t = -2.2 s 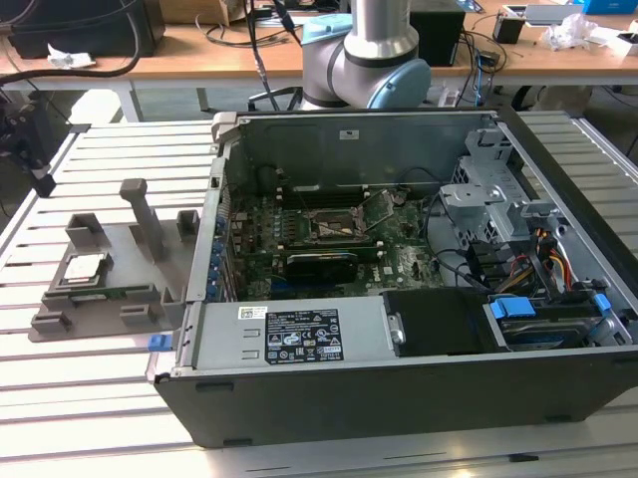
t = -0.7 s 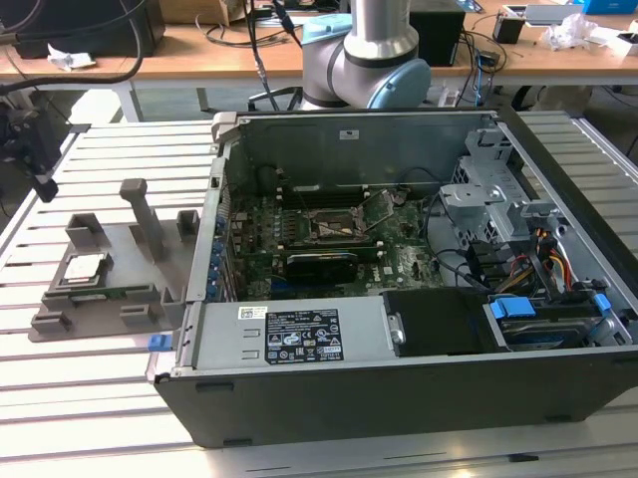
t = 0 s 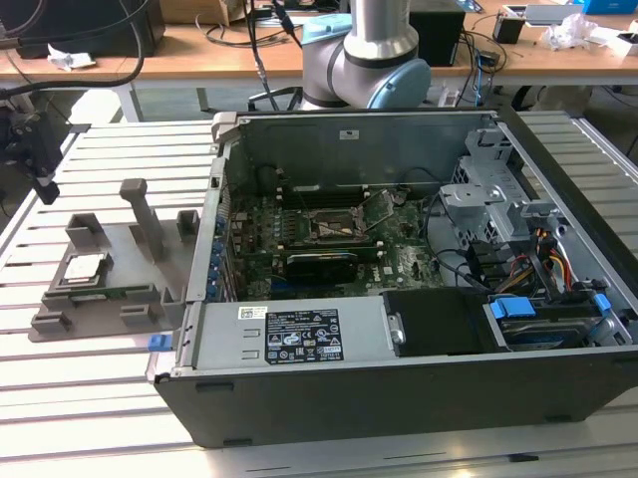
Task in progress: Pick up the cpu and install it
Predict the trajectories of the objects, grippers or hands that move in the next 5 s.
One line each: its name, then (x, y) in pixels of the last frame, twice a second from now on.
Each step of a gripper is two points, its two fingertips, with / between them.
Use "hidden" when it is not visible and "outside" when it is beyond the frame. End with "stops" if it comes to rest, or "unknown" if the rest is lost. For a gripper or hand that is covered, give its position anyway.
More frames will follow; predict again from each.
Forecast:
gripper: (53, 197)/(4, 198) (55, 199)/(5, 200) (55, 201)/(6, 201) (56, 202)/(7, 203) (57, 204)/(8, 205) (58, 205)/(10, 206) (59, 207)/(11, 207) (61, 210)/(13, 211) (67, 218)/(19, 219) stops

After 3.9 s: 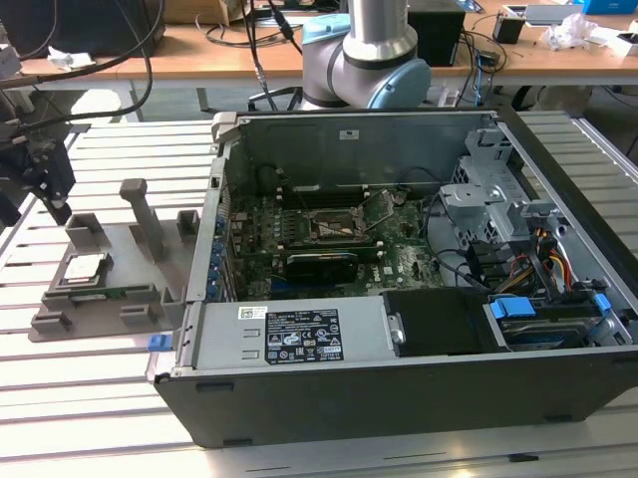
gripper: (66, 218)/(19, 219) (67, 220)/(20, 220) (68, 222)/(22, 222) (70, 223)/(23, 224) (71, 225)/(24, 226) (72, 228)/(26, 228) (74, 229)/(27, 232) (77, 230)/(29, 235) (81, 234)/(33, 240) (83, 237)/(37, 242) (87, 239)/(41, 244)

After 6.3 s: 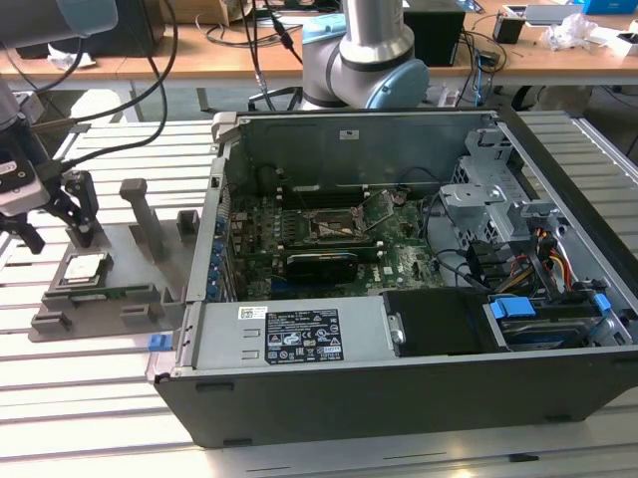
gripper: (90, 242)/(45, 247) (91, 244)/(46, 248) (92, 245)/(47, 250) (93, 247)/(49, 252) (94, 249)/(49, 253) (95, 250)/(51, 255) (95, 251)/(51, 256) stops

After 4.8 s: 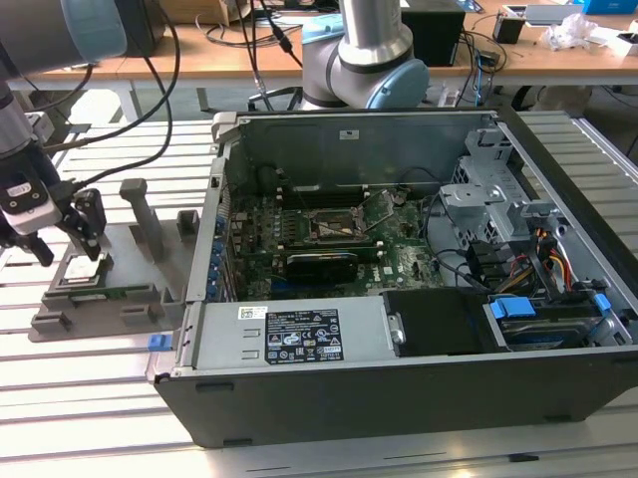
gripper: (97, 255)/(54, 259) (98, 256)/(55, 261) (99, 258)/(56, 263) (100, 260)/(57, 264) (101, 261)/(59, 266) (103, 263)/(60, 268) stops

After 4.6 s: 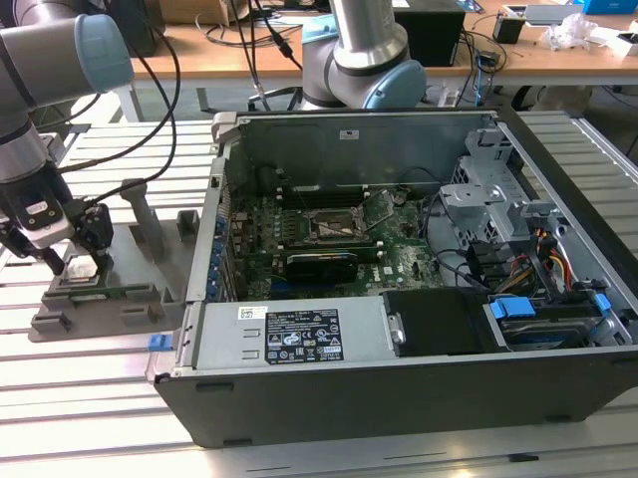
silver square CPU: (83, 268) (83, 268) (83, 268) (83, 268) (83, 268) (83, 268) (82, 267) (81, 266) (79, 263) (76, 259) (73, 255)
gripper: (105, 263)/(65, 268) (105, 264)/(65, 269) (103, 265)/(69, 269) (102, 266)/(70, 269) (102, 266)/(70, 269) (102, 266)/(70, 269) (102, 266)/(70, 269) (101, 265)/(69, 268) (100, 262)/(67, 265) (97, 257)/(64, 260) (94, 253)/(61, 257)

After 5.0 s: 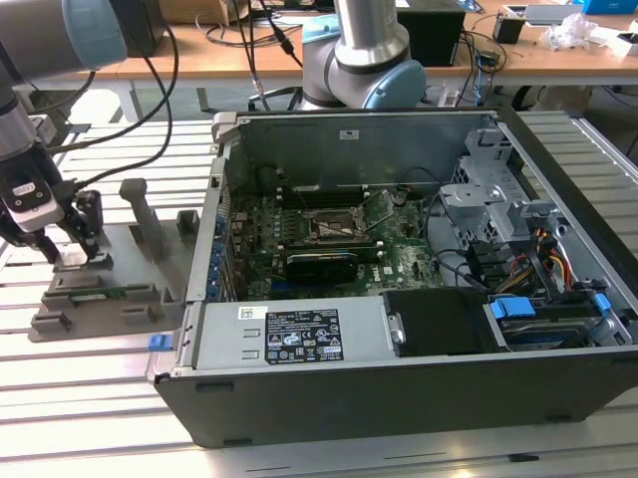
silver square CPU: (73, 255) (71, 253) (69, 250) (66, 246) (63, 243) (61, 240) (59, 237) (56, 233) (53, 230) (51, 226) (48, 222)
gripper: (94, 253)/(61, 257) (93, 251)/(59, 254) (91, 248)/(57, 252) (89, 244)/(54, 247) (86, 239)/(51, 243) (84, 237)/(49, 240) (83, 234)/(47, 238) (80, 230)/(45, 234) (78, 227)/(43, 231) (76, 223)/(40, 227) (73, 219)/(37, 223)

